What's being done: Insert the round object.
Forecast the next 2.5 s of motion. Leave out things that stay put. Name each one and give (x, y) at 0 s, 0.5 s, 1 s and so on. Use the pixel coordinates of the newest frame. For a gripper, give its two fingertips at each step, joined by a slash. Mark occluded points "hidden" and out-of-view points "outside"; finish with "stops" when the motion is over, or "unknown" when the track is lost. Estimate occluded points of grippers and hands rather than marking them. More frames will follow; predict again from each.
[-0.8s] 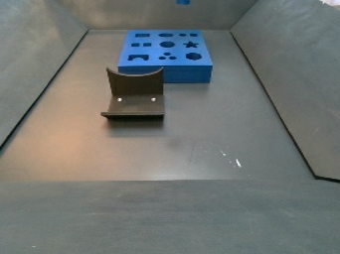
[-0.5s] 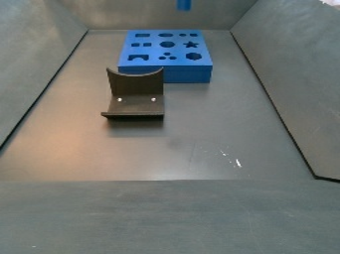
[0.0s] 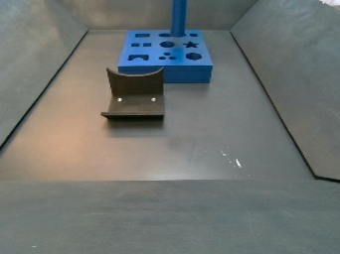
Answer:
blue cylinder: (179, 11) (173, 14) (168, 18) (169, 22) (169, 26) (169, 30)
robot gripper: outside outside outside (160, 6)/(179, 6) (160, 15)/(179, 15) (160, 21)/(179, 21)

